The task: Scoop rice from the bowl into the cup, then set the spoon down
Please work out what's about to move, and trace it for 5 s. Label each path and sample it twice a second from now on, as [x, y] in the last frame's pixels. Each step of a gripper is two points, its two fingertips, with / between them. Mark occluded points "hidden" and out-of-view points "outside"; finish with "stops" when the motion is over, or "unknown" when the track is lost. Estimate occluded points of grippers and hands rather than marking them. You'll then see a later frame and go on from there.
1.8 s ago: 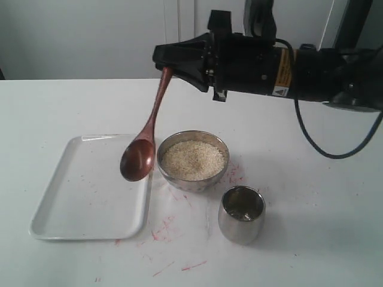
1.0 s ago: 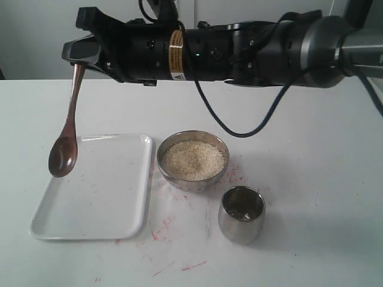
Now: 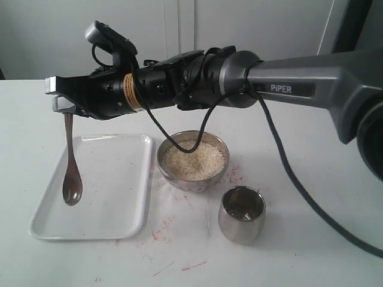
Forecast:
brown wooden spoon: [71, 162] [79, 176] [82, 177] [81, 181] [80, 183] [82, 181] [77, 188] [73, 193] stops
robot's right gripper: [54, 106]/[60, 107] [61, 123]/[66, 124] [65, 125]/[70, 125] [71, 136]/[77, 136] [72, 132]/[78, 133] [76, 130]/[81, 132] [74, 130]/[83, 132] [75, 128]/[85, 131] [58, 61]/[58, 61] [122, 21]/[122, 21] outside

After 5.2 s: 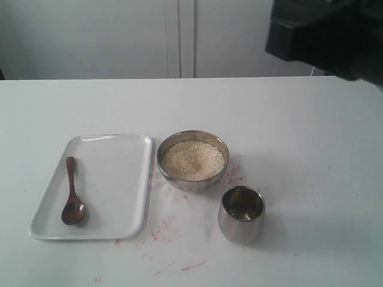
robot's right gripper: [277, 5]/[277, 5] [360, 80]/[360, 80] [370, 159]/[370, 159] [329, 196]/[329, 196] [324, 230]/[324, 230] [324, 236]/[324, 236] [330, 229]/[330, 229] outside outside outside outside

